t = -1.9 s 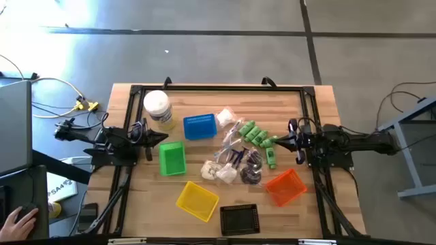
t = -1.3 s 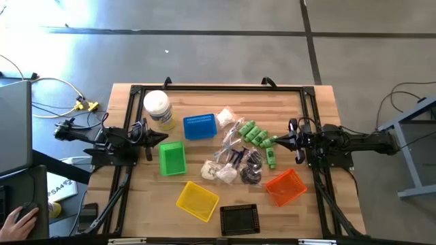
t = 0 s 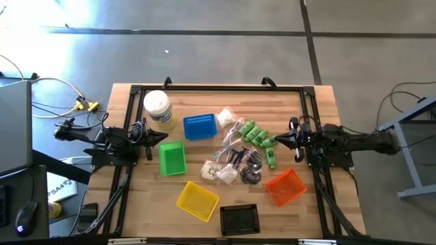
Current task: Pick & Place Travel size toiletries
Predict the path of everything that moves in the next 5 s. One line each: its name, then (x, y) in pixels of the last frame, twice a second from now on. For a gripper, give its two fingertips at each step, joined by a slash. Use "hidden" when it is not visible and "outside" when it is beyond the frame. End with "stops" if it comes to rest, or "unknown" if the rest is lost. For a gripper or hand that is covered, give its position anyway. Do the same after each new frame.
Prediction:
robot's right gripper: (274, 138)/(274, 138) (271, 140)/(271, 140) (271, 142)/(271, 142) (271, 143)/(271, 143) (276, 120)/(276, 120) (278, 123)/(278, 123) (275, 124)/(276, 118) (273, 138)/(272, 129) (275, 144)/(273, 135) stops

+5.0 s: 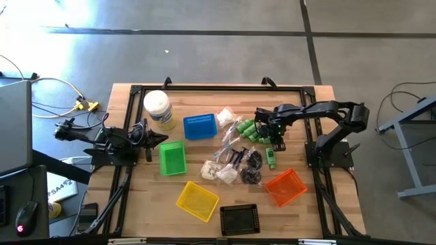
small green bottle: (268, 140) (267, 137) (266, 135) (249, 122) (227, 116) (207, 115) (200, 120) (200, 122) (200, 130) stops
robot's right gripper: (275, 144)/(274, 138) (269, 142)/(268, 136) (262, 138)/(260, 132) (249, 126)/(249, 119) (225, 121)/(225, 115) (206, 119)/(205, 113) (203, 127)/(204, 122) (205, 128)/(205, 123) (204, 130)/(204, 123) (202, 123)/(202, 117) (205, 117)/(205, 116)

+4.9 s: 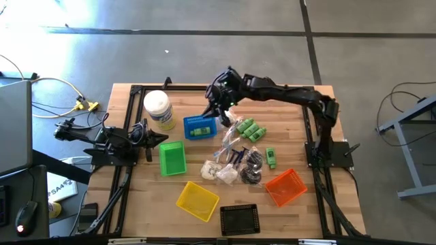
robot's left gripper: (169, 137)/(169, 137) (169, 137)/(169, 137) (169, 137)/(169, 137) (169, 137)/(169, 137) (169, 137)/(169, 137) (168, 136)/(168, 136) (171, 137)/(171, 137) (176, 134)/(177, 137) (186, 131)/(189, 140) (203, 135)/(206, 144) (209, 128)/(212, 136)
robot's right gripper: (204, 117)/(204, 116) (212, 114)/(212, 114) (224, 88)/(224, 88) (260, 99)/(260, 99) (269, 125)/(268, 125) (274, 138)/(274, 138) (272, 142)/(272, 142) (269, 138)/(269, 138) (267, 139)/(267, 139) stops

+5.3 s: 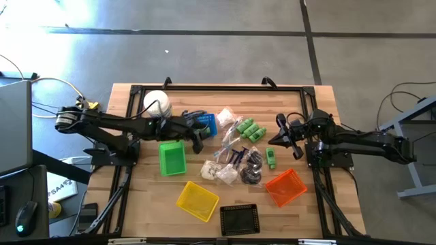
toothbrush in clear wrapper: (228, 146) (228, 146) (228, 146) (228, 146) (228, 147) (227, 148) (225, 149) hidden hidden hidden (157, 159)
robot's left gripper: (208, 126)/(212, 133) (221, 135)/(223, 142) (222, 145)/(224, 153) (222, 147)/(225, 154) (224, 147)/(225, 154) (224, 150)/(224, 151) (225, 153)/(225, 153) (220, 148)/(220, 149) (192, 134)/(192, 135) (168, 153)/(168, 153) (156, 158)/(156, 159)

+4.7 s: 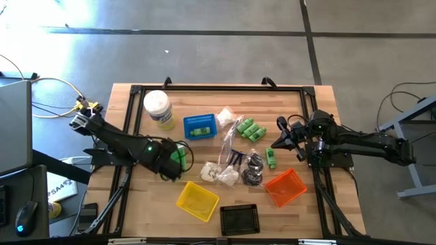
toothbrush in clear wrapper: hidden (157, 159) (161, 159) (165, 160) (169, 161) (171, 164) stops
robot's left gripper: (160, 157)/(161, 157) (154, 159)/(154, 159) (158, 159)/(158, 160) (161, 160)/(161, 161) (166, 161)/(166, 161) (167, 162)/(169, 164) (166, 161)/(172, 169) (161, 158)/(167, 166) (185, 138)/(185, 139) (196, 128)/(196, 128) (181, 129)/(181, 129)

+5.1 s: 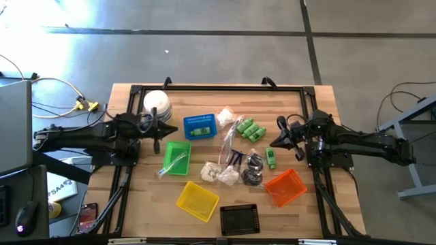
clear bag of razors: (232, 168) (232, 168) (232, 168) (232, 168) (232, 168) (232, 169) (232, 170) (231, 171) (229, 172) (227, 169) (218, 169)
robot's right gripper: (270, 144)/(270, 144) (261, 139)/(261, 139) (248, 148)/(248, 145) (234, 165)/(233, 155) (231, 174)/(230, 164) (231, 172)/(230, 162) (232, 177)/(230, 167) (232, 179)/(230, 169) (229, 175)/(228, 173) (228, 167)/(228, 166) (217, 167)/(216, 166)

